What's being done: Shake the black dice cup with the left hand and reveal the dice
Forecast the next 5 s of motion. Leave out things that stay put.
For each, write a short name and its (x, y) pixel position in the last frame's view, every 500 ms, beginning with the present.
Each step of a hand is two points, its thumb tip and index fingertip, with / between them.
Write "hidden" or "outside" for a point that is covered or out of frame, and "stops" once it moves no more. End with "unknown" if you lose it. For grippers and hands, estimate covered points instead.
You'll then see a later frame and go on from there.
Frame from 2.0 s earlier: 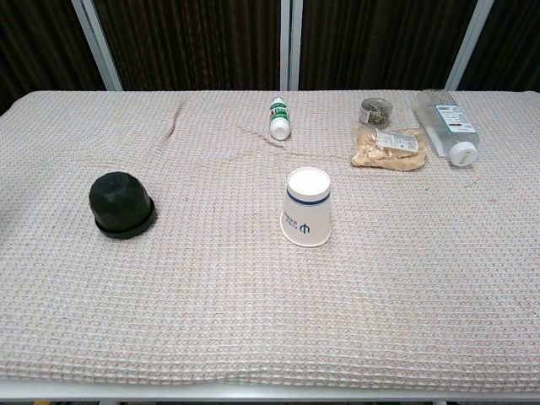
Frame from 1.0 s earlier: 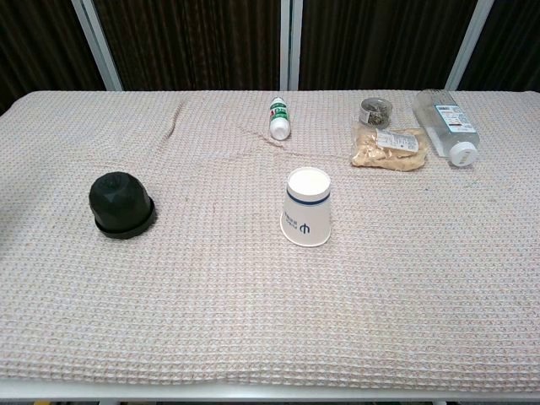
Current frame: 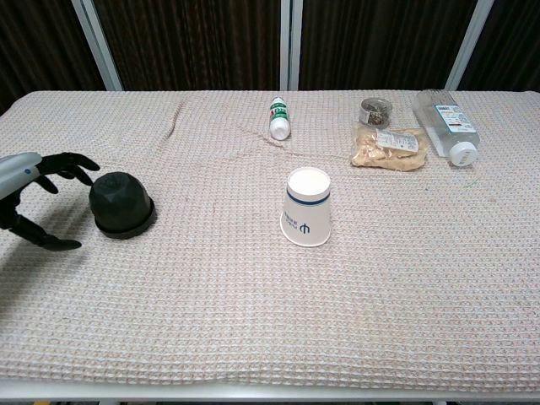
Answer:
black dice cup cover: (120, 202) (120, 202) (121, 201) (124, 197) (120, 129) (137, 21) (147, 46) hidden (168, 74) (227, 105) (145, 69)
black dice cup base tray: (126, 216) (126, 216) (127, 215) (129, 212) (127, 145) (142, 37) (149, 62) hidden (171, 94) (233, 130) (149, 85)
left hand: (80, 245)/(99, 168) (117, 247)/(135, 174) (131, 242)/(146, 171) (138, 235)/(150, 169) (135, 173)/(148, 116) (154, 66)/(171, 10) (157, 93)/(177, 38) outside (168, 129)/(203, 66) (219, 175)/(278, 105) (148, 115)/(176, 62)

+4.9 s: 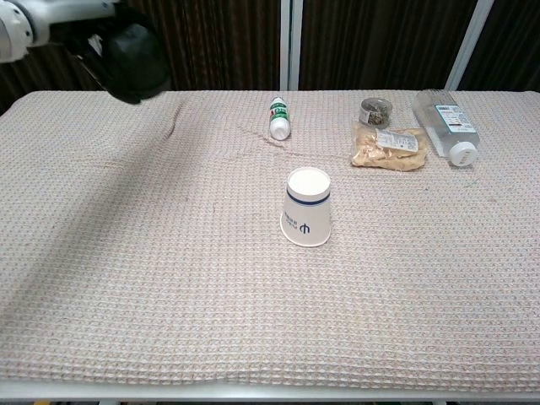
black dice cup cover: (134, 57) (188, 117) (142, 57) (166, 82) (185, 66) (127, 37) (207, 114) (178, 138) (143, 153) (147, 176) (153, 188)
black dice cup base tray: (138, 72) (193, 137) (146, 73) (169, 99) (188, 84) (130, 53) (213, 135) (184, 156) (148, 168) (152, 192) (158, 202)
left hand: (138, 102)/(164, 49) (186, 167)/(224, 114) (147, 103)/(171, 51) (167, 130)/(197, 74) (188, 114)/(216, 58) (132, 80)/(155, 27) (203, 172)/(250, 111) (177, 189)/(217, 132) (145, 195)/(176, 141) (147, 213)/(180, 150) (146, 212)/(178, 148)

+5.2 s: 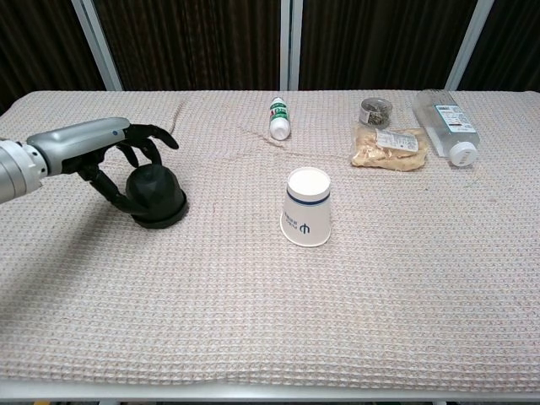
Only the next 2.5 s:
black dice cup cover: (155, 192) (154, 176) (116, 139) (105, 164) stops
left hand: (146, 212)/(177, 148) (144, 192)/(172, 139) (111, 155)/(131, 104) (98, 165)/(119, 100) (8, 154)/(25, 71) outside

